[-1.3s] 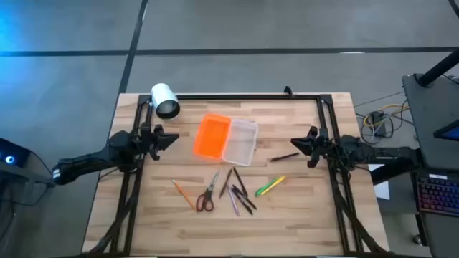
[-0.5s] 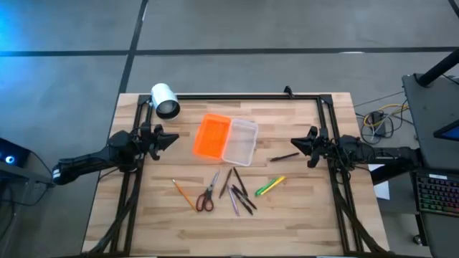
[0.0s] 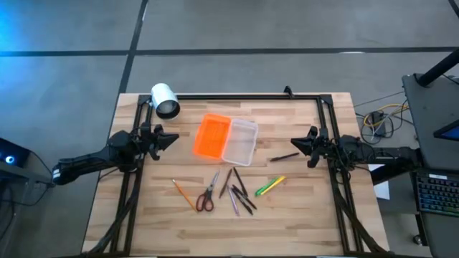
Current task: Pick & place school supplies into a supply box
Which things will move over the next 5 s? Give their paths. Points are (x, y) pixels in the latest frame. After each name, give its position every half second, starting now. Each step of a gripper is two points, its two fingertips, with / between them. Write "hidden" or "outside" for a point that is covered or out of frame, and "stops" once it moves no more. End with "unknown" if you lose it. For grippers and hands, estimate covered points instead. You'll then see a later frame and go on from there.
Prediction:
black pen: (285, 157) (285, 157) (285, 157) (285, 157) (285, 157) (285, 157) (285, 157) hidden (285, 157) (286, 158) (265, 144)
robot's right gripper: (291, 141)/(291, 140) (291, 141)/(291, 140) (289, 145)/(289, 145) (288, 135)/(287, 135) (297, 120)/(297, 120) (277, 143)/(279, 141) (278, 153)/(280, 146) (278, 164)/(277, 157) (280, 161)/(279, 157) (279, 158)/(279, 158) (259, 131)/(260, 131)

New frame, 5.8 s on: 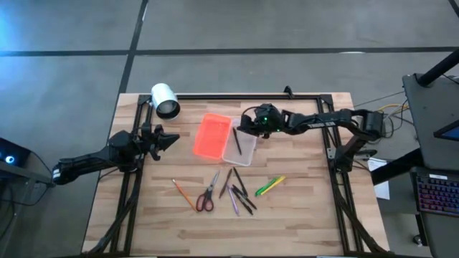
robot's left gripper: (180, 137)/(180, 137) (180, 137)/(180, 137) (177, 132)/(177, 132) (177, 135)/(177, 135) (177, 138)/(177, 138) (184, 157)/(184, 157) (193, 185)/(193, 185) (204, 204)/(204, 204) (203, 207)/(209, 209) (202, 201)/(208, 203) (202, 202)/(208, 203)
robot's right gripper: (237, 129)/(242, 131) (238, 127)/(244, 122) (259, 145)/(262, 137) (267, 159)/(269, 150) (266, 158)/(267, 149) (257, 157)/(257, 148) (259, 159)/(259, 149) (262, 160)/(262, 151) (273, 159)/(273, 149) (277, 160)/(277, 150) (276, 161)/(276, 151)

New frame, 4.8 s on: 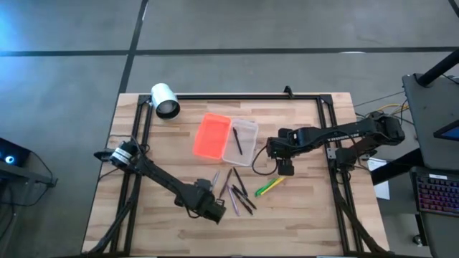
red and black scissors: (208, 194) (208, 194) (207, 193) (210, 189) (221, 185) (239, 140) (238, 140) (233, 147) (234, 148) hidden (234, 150)
robot's left gripper: (201, 202)/(207, 204) (202, 203)/(208, 204) (203, 200)/(206, 201) (206, 199)/(209, 199) (215, 188)/(218, 189) (232, 148)/(235, 149) (233, 147)/(235, 148) (230, 152)/(232, 153) (226, 153)/(229, 154) (227, 151)/(232, 154) (227, 163)/(232, 168)
robot's right gripper: (278, 161)/(278, 151) (275, 161)/(276, 151) (275, 160)/(275, 151) (271, 159)/(271, 150) (274, 138)/(278, 128) (281, 130)/(286, 121) (281, 131)/(286, 123) (281, 135)/(287, 126) (280, 133)/(286, 125) (280, 133)/(285, 125) (279, 137)/(284, 128)

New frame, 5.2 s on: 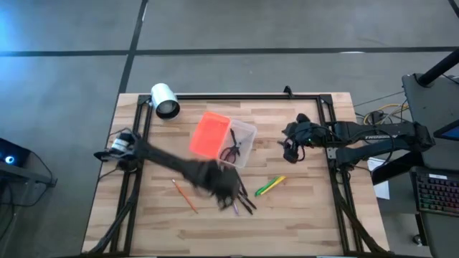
green pen: (267, 186) (267, 186) (267, 186) (267, 186) (266, 184) (265, 183) (264, 182) (264, 181) (264, 182) (257, 163) (239, 149)
robot's left gripper: (223, 183)/(226, 190) (213, 210)/(217, 217) (214, 211)/(219, 217) (216, 211)/(222, 217) (216, 209)/(222, 215) stops
robot's right gripper: (278, 144)/(281, 135) (285, 177)/(282, 167) (274, 186)/(271, 177) (269, 188)/(266, 180) (268, 188)/(266, 183) (267, 187)/(265, 181) (266, 185)/(264, 180) (264, 183)/(263, 177) (263, 181)/(263, 179) (257, 160)/(257, 160) (237, 149)/(236, 148)

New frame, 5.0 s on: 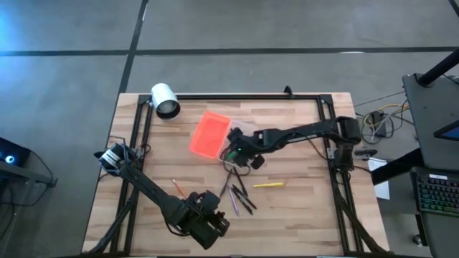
green pen: (239, 149) (232, 140) stops
yellow pen: (269, 185) (269, 185) (269, 185) (269, 185) hidden hidden hidden (246, 150) stops
robot's left gripper: (218, 208)/(224, 213) (218, 207)/(224, 212) (218, 203)/(224, 208) (219, 204)/(225, 209) (219, 204)/(225, 209) (220, 203)/(226, 208) (220, 199)/(227, 201) (197, 188)/(204, 191) (186, 198)/(193, 202) (178, 202)/(186, 202) (187, 193)/(193, 192)
robot's right gripper: (237, 149)/(236, 148) (248, 148)/(245, 140) (274, 181)/(272, 172) (268, 188)/(266, 181) (268, 170)/(268, 169) (247, 139)/(246, 138) (243, 144)/(240, 137) (262, 142)/(262, 132) (271, 161)/(270, 152) (262, 161)/(262, 151) (263, 161)/(263, 152)

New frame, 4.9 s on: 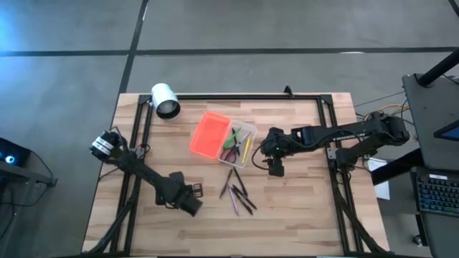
gray pen: (225, 183) (225, 183) (225, 183) (225, 183) (225, 183) hidden hidden (236, 183) stops
purple pen: (233, 201) (233, 201) (233, 201) (233, 201) (235, 201) (243, 200) (251, 200) (252, 200) (252, 200) (252, 200) hidden
black pen: (242, 201) (242, 201) (242, 201) (242, 201) (243, 201) (249, 202) (254, 202) stops
black pen: (245, 197) (245, 197) (245, 197) (245, 197) (246, 197) (253, 197) (260, 196) (266, 196) (268, 196) stops
robot's left gripper: (183, 194)/(190, 193) (205, 183)/(210, 182) (204, 186)/(210, 186) (201, 198)/(207, 198) (200, 209)/(205, 209) (201, 208)/(206, 209) (200, 207)/(206, 208) (201, 208)/(206, 208) stops
robot's right gripper: (263, 161)/(263, 152) (263, 162)/(264, 153) (249, 178)/(250, 170) (232, 183)/(232, 182) (223, 187)/(223, 187) (223, 187)/(223, 187) (236, 187)/(236, 187) (220, 189)/(220, 188) (213, 189)/(214, 187) (225, 192)/(225, 190) (238, 191)/(238, 189)

